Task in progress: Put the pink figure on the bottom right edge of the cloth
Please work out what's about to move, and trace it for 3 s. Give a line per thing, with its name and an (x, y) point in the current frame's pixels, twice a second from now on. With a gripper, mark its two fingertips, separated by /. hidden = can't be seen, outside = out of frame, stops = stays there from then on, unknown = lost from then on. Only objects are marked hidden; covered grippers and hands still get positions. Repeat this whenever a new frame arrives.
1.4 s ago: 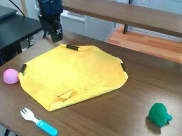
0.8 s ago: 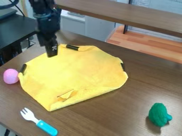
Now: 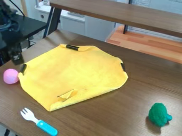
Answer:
pink ball figure: (11, 76) (11, 76) (11, 76) (12, 75) (18, 70) (38, 73) (63, 79)
black robot gripper: (19, 63)/(14, 53) (11, 70)/(12, 58) (9, 77)/(11, 66) (10, 81)/(12, 70) (14, 75)/(17, 66) (34, 78)/(36, 69) (60, 84)/(59, 75)

